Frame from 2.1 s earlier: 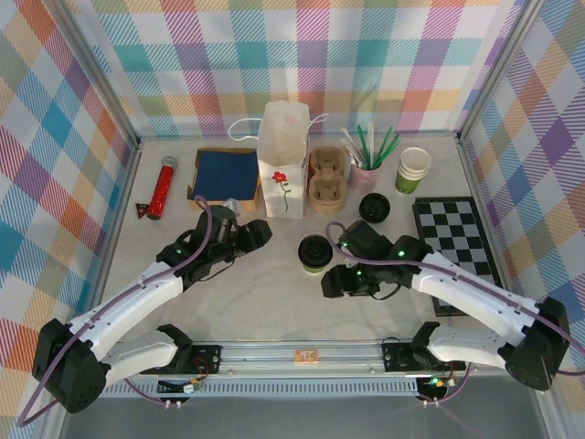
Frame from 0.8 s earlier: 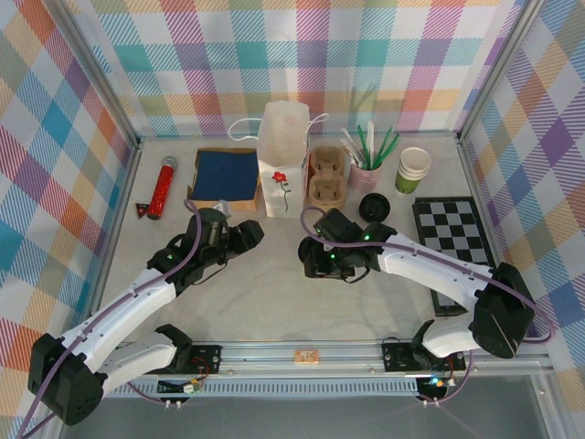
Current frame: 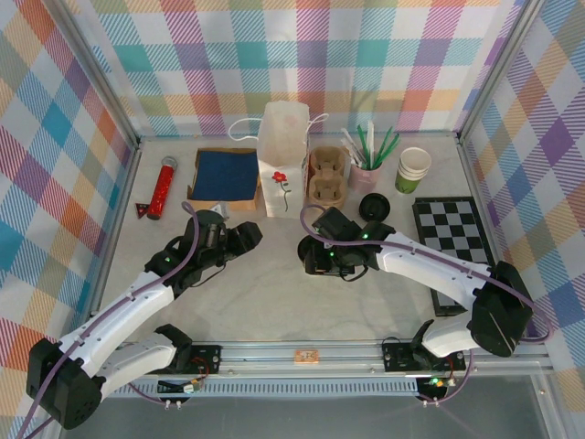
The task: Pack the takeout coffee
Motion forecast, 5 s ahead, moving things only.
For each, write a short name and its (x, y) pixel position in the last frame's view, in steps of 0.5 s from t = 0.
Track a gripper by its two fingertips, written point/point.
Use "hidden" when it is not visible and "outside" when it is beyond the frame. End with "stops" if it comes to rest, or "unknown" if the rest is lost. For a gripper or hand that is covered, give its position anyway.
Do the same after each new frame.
robot's left gripper: (242, 239)/(258, 231) (240, 240)/(256, 231) (240, 239)/(256, 231) (240, 239)/(256, 231) (241, 241)/(258, 233) (264, 246)/(283, 239) (279, 251)/(300, 246) (285, 249)/(304, 243) (288, 249)/(304, 244) stops
robot's right gripper: (310, 269)/(323, 269) (312, 266)/(325, 267) (312, 266)/(325, 267) (310, 262)/(323, 263) (313, 265)/(329, 266) (339, 238)/(361, 243) (324, 234)/(345, 237) (323, 237)/(341, 240) (322, 242)/(339, 245) (322, 244)/(336, 247) (325, 246)/(338, 249)

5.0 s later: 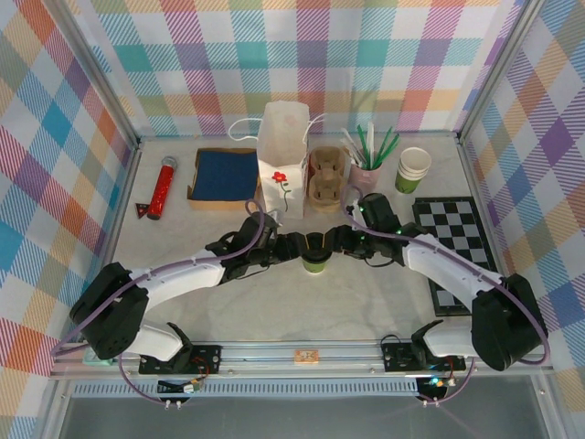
green coffee cup with black lid: (315, 252) (319, 253) (319, 255) (318, 257) (318, 257) (318, 257) (318, 257) (318, 257) (321, 256) (325, 255) (344, 253)
robot's left gripper: (292, 249)/(306, 245) (299, 243)/(312, 240) (292, 245)/(311, 241) (286, 246)/(306, 242) (285, 245)/(305, 242) (288, 250)/(309, 247) (292, 253)/(308, 250) (295, 255)/(308, 252) (298, 254)/(310, 251) (306, 253)/(317, 249) (333, 252)/(343, 249)
robot's right gripper: (325, 246)/(338, 249) (325, 253)/(338, 256) (327, 253)/(341, 257) (329, 255)/(344, 258) (323, 247)/(340, 250) (325, 251)/(341, 254) (327, 253)/(342, 256) (326, 253)/(340, 257) (326, 253)/(342, 257) (331, 251)/(348, 255) (357, 247)/(369, 253)

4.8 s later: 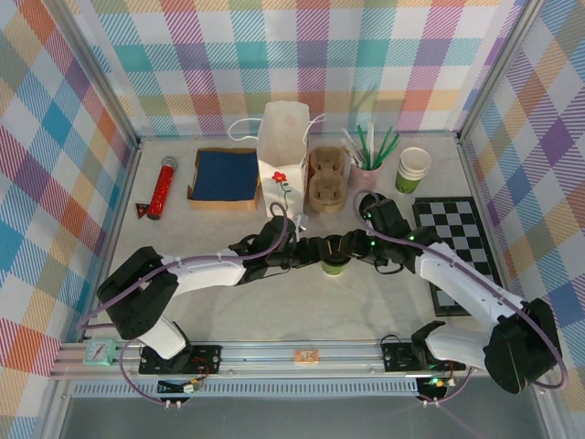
green coffee cup with black lid: (335, 254) (359, 251) (375, 250) (379, 250) stops
robot's left gripper: (319, 254)/(330, 251) (348, 249)/(358, 246) (365, 245)/(375, 242) (360, 248)/(378, 244) (348, 231)/(373, 226) (275, 195)/(296, 185) (223, 213)/(240, 196) (224, 159)/(244, 146) (243, 153)/(262, 145) (249, 149)/(263, 145) (252, 139)/(259, 137)
robot's right gripper: (343, 248)/(357, 253) (370, 249)/(383, 255) (384, 252)/(399, 260) (387, 245)/(406, 253) (389, 222)/(415, 228) (358, 197)/(381, 188) (327, 203)/(336, 190) (327, 201)/(336, 189) (328, 200)/(337, 188) (322, 205)/(327, 193) (315, 206)/(319, 196)

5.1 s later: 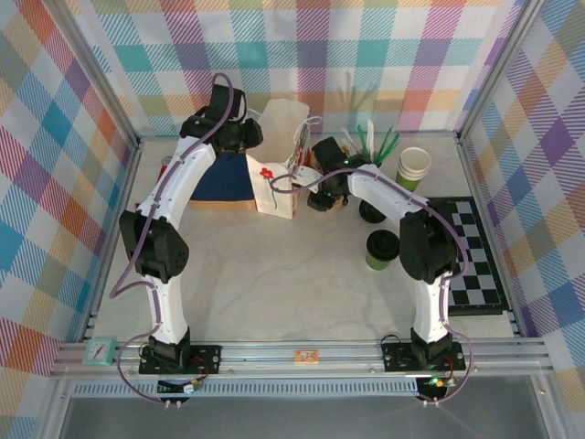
robot's left gripper: (251, 138)/(258, 137) (244, 140)/(261, 137) (234, 136)/(261, 130) (227, 134)/(260, 126) (215, 136)/(249, 128) (211, 141)/(245, 132) (207, 141)/(240, 130) (205, 143)/(237, 132) (206, 148)/(237, 137) stops
robot's right gripper: (314, 203)/(318, 195) (315, 201)/(316, 198) (313, 197)/(313, 197) (313, 185)/(313, 185) (311, 184)/(311, 184) (313, 198)/(313, 197) (308, 205)/(313, 190) (318, 174)/(326, 156) (314, 180)/(320, 159) (311, 178)/(319, 150) (316, 186)/(320, 159)

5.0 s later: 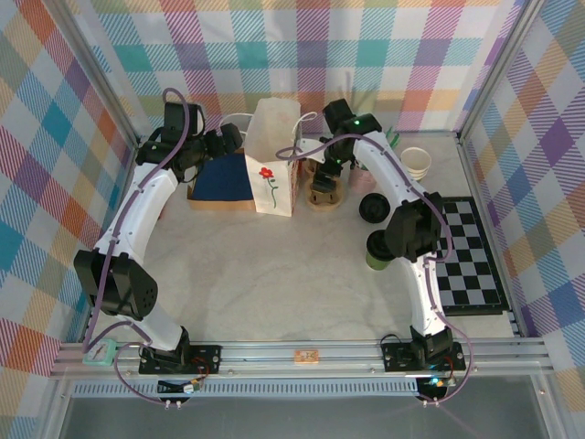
white paper bag with flower: (273, 156) (273, 156) (273, 156) (273, 156) (273, 156) (273, 156) (273, 156) (273, 156) (273, 156) (276, 166) (270, 190)
brown pulp cup carrier: (323, 176) (323, 176) (323, 176) (323, 176) (323, 176) (323, 177) (325, 182) (329, 188) (334, 184) (330, 187) (318, 189)
robot's left gripper: (203, 150)/(233, 138) (202, 149)/(233, 136) (203, 149)/(233, 137) (202, 151)/(232, 138) (202, 151)/(232, 138) (202, 151)/(232, 138) (205, 145)/(235, 133) (219, 144)/(249, 135) (244, 141)/(256, 138) (251, 150)/(252, 149) (245, 181)/(248, 181)
robot's right gripper: (316, 186)/(320, 159) (316, 184)/(318, 157) (319, 185)/(321, 162) (320, 185)/(322, 166) (320, 183)/(321, 172) (319, 182)/(320, 173) (320, 185)/(322, 176) (331, 191)/(334, 181) (338, 182)/(345, 170) (331, 185)/(337, 173) (316, 186)/(321, 172)

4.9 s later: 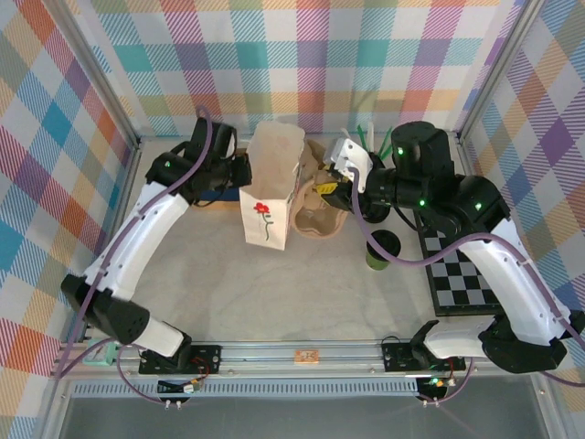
white paper bag with flower: (271, 185) (265, 213) (260, 231) (257, 231) (257, 231) (257, 231) (257, 232) (258, 232) stops
brown pulp cup carrier: (321, 188) (308, 189) (288, 190) (258, 192) (250, 204) (251, 213) (253, 217) (255, 222) (257, 226) (261, 232) (265, 239)
robot's left gripper: (244, 172)/(247, 172) (244, 211)/(250, 210) (222, 214)/(246, 208) (175, 207)/(200, 195) (188, 208)/(209, 193) (194, 203)/(206, 194) (198, 201)/(205, 195) (200, 198)/(205, 195) (201, 196)/(202, 196) stops
robot's right gripper: (319, 187)/(324, 173) (307, 180)/(313, 167) (283, 195)/(288, 183) (253, 187)/(257, 175) (247, 204)/(251, 194) (250, 211)/(254, 201) (253, 214)/(256, 204) (257, 223)/(260, 214) (258, 226)/(261, 216) (264, 232)/(267, 223) (268, 240)/(270, 231)

